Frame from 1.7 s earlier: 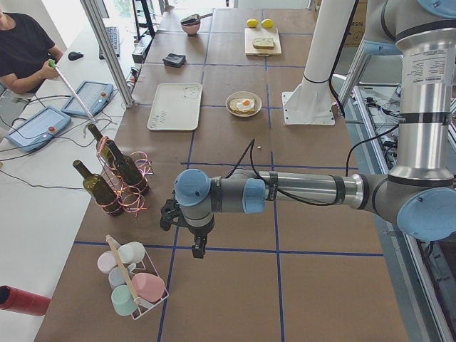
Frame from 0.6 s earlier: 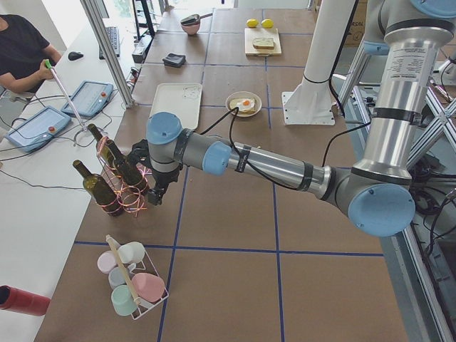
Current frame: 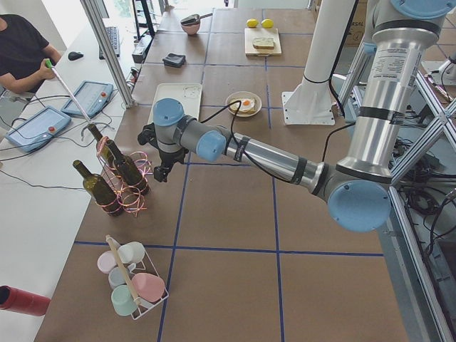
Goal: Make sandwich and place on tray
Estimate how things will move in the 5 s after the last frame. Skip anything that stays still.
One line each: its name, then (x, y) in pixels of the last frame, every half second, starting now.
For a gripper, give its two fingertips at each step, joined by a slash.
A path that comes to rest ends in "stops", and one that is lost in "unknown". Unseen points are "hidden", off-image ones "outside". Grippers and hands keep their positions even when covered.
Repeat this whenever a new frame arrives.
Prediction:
green-handled reacher stick: (70, 95) (75, 91) (79, 89) stops
robot's left gripper: (164, 181)/(180, 164) (176, 160)/(188, 144) (178, 149)/(188, 132) (181, 143)/(190, 125) stops
robot's right gripper: (227, 9)/(226, 5) (230, 16)/(230, 13) (242, 28)/(242, 24) (255, 35)/(255, 30) (259, 38)/(260, 33) (263, 40)/(263, 34) (264, 41)/(264, 37) (265, 42)/(265, 39) stops

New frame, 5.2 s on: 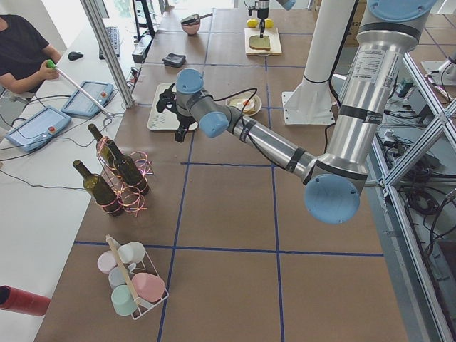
plain bread slice: (259, 43) (247, 43) (237, 49) (232, 66) (235, 84) (239, 95) (241, 100) hidden hidden hidden (241, 101)
robot's left gripper: (181, 140)/(191, 123) (181, 141)/(191, 123) (181, 142)/(190, 124) (181, 143)/(190, 125) (182, 143)/(190, 126) (182, 144)/(191, 126) (182, 144)/(191, 126) (184, 142)/(193, 124) (206, 127)/(210, 110) (227, 119)/(228, 104) (235, 121)/(235, 110)
robot's right gripper: (262, 40)/(262, 40) (250, 38)/(250, 38) (232, 45)/(232, 45) (232, 65)/(233, 64) (240, 83)/(240, 83) (243, 93)/(243, 93) (243, 96)/(244, 95) (237, 88)/(239, 83) (225, 72)/(228, 66) (220, 61)/(220, 54) (217, 57)/(217, 49)

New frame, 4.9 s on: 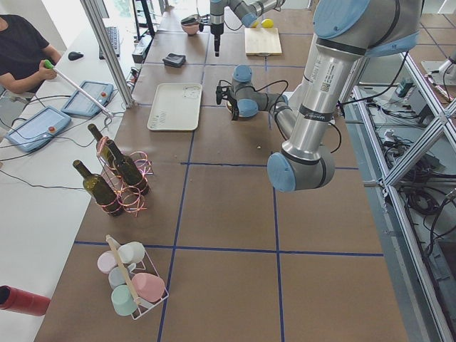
plain bread slice: (241, 101) (241, 101) (241, 101) (241, 101) (238, 99) (231, 95) (224, 90) (201, 92) (175, 96) (166, 100) (167, 101)
plate with egg on toast: (244, 104) (244, 104) (244, 104) (244, 104) (241, 102) (234, 97) (227, 92) (204, 94) (179, 97) (170, 101) (170, 103)
robot's left gripper: (234, 120)/(234, 109) (242, 121)/(242, 112) (244, 121)/(243, 114) (243, 119)/(243, 116) (243, 119)/(243, 116) (243, 114)/(243, 114) (230, 104)/(230, 104) (208, 106)/(207, 105) (186, 110)/(185, 109) (182, 110)/(182, 110) (188, 116)/(183, 108)
robot's right gripper: (217, 57)/(218, 50) (216, 56)/(217, 48) (215, 55)/(216, 48) (215, 55)/(216, 48) (215, 55)/(216, 47) (215, 54)/(216, 47) (214, 48)/(214, 41) (211, 37)/(210, 30) (209, 28)/(208, 21) stops

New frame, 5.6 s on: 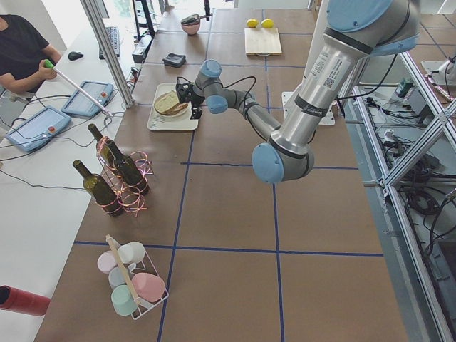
robot's left gripper: (191, 119)/(187, 104) (191, 133)/(193, 117) (181, 161)/(191, 146) (184, 204)/(198, 185) (190, 237)/(201, 216) (203, 246)/(210, 222) stops
robot's right gripper: (209, 22)/(208, 16) (209, 14)/(207, 8) (215, 6)/(213, 0) (218, 5)/outside (223, 7)/(222, 2) stops

